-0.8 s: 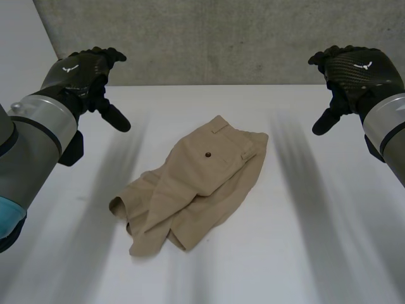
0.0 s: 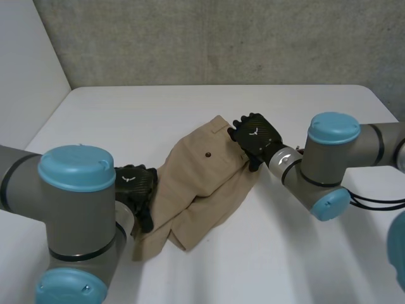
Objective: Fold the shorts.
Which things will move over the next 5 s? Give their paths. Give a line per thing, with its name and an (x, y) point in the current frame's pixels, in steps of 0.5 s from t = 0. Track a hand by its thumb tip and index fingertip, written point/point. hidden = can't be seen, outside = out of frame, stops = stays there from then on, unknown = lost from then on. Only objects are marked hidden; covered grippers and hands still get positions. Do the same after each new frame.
khaki shorts: (193, 182) (191, 181) (189, 179) (192, 145) (218, 151) (234, 165) (234, 159) (233, 160) (233, 158) (234, 154) (235, 149)
left black robot hand: (147, 229)/(154, 177) (148, 202)/(153, 159) (148, 175)/(152, 141) (139, 94)/(141, 62) (135, 80)/(137, 48) (153, 108)/(156, 64) (162, 142)/(168, 87) (149, 200)/(157, 149) (149, 213)/(154, 174) (152, 193)/(157, 162) (155, 174)/(159, 151)
right black robot hand: (252, 169)/(231, 136) (253, 159)/(233, 129) (253, 148)/(235, 122) (287, 91)/(274, 66) (316, 78)/(308, 53) (309, 100)/(304, 61) (302, 148)/(292, 95) (309, 208)/(294, 168) (315, 202)/(306, 178) (325, 186)/(317, 167) (335, 171)/(329, 156)

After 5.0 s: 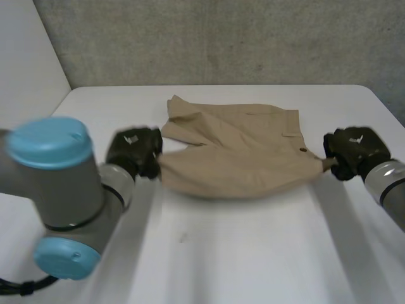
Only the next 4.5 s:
khaki shorts: (235, 149) (214, 172) (198, 189) (198, 186) (195, 182) (219, 185) (224, 176) (222, 163) (227, 166) (228, 168)
left black robot hand: (155, 174)/(159, 151) (130, 168)/(141, 135) (111, 160)/(127, 118) (116, 146)/(130, 105) (112, 148)/(127, 107) (113, 207)/(131, 165) (129, 182)/(143, 149) (149, 132)/(156, 110) (155, 116)/(163, 68) (154, 168)/(165, 110)
right black robot hand: (335, 171)/(329, 156) (318, 202)/(304, 166) (291, 240)/(271, 189) (243, 281)/(224, 241) (252, 257)/(237, 226) (339, 211)/(325, 191) (337, 177)/(324, 158) (307, 149)/(295, 127) (304, 110)/(297, 59) (311, 179)/(301, 141)

